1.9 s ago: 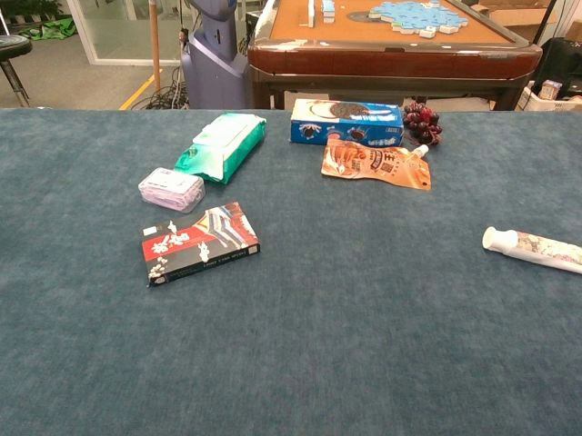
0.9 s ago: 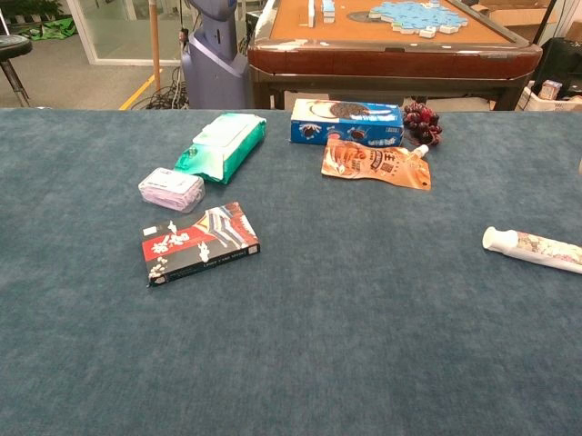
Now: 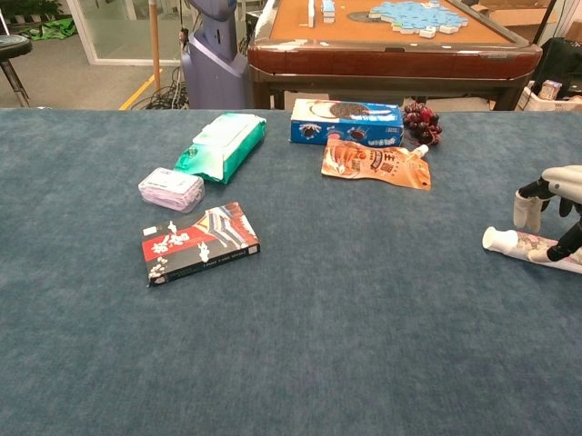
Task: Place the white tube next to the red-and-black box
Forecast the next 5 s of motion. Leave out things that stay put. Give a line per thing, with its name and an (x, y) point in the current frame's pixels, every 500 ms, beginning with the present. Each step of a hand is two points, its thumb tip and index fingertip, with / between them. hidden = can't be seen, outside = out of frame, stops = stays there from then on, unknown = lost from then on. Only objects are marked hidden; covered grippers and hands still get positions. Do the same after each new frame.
white floral toothpaste tube: (550, 253) (554, 255) (555, 260) (535, 249) (492, 204) (441, 179) (398, 186) (377, 195) (370, 202) (376, 196) (376, 189)
left robot hand: outside outside outside outside (25, 203)/(102, 137) (78, 214)/(162, 148) (161, 234)/(253, 171) (207, 249)/(301, 189) (219, 257)/(311, 200) (209, 261)/(297, 213) (208, 262)/(293, 215)
right robot hand: (530, 256)/(519, 225) (533, 264)/(526, 237) (534, 270)/(527, 243) (510, 252)/(502, 223) (463, 211)/(445, 185) (410, 194)/(386, 170) (367, 203)/(343, 179) (346, 214)/(323, 187) (338, 220)/(315, 193) stops

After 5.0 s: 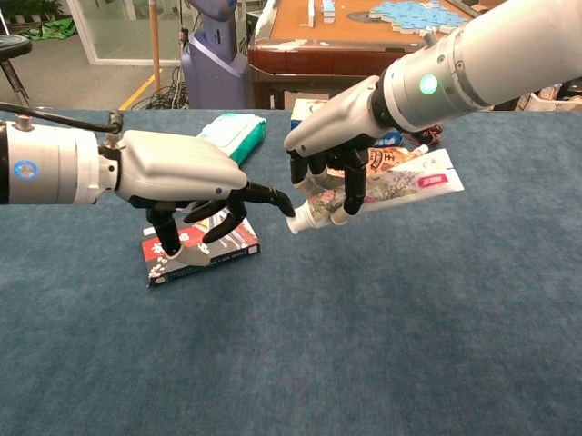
white floral toothpaste tube: (376, 189) (375, 182) (374, 174) (367, 178) (344, 203) (356, 194) (393, 182) (393, 221) (346, 243) (342, 249) (340, 253)
left robot hand: (208, 262)/(293, 215) (208, 264)/(292, 219) (210, 266)/(293, 221) (210, 268)/(292, 223) (203, 268)/(282, 228) (192, 257)/(270, 216) (174, 242)/(253, 199) (159, 243)/(237, 200) (152, 243)/(230, 200) (94, 201)/(156, 148) (60, 176)/(112, 116)
right robot hand: (335, 219)/(310, 193) (332, 215)/(311, 191) (331, 211)/(313, 188) (330, 208)/(312, 184) (329, 202)/(311, 173) (349, 192)/(327, 165) (390, 180)/(367, 155) (386, 218)/(361, 189) (379, 227)/(336, 198) (451, 170)/(399, 114) (495, 136)/(436, 64)

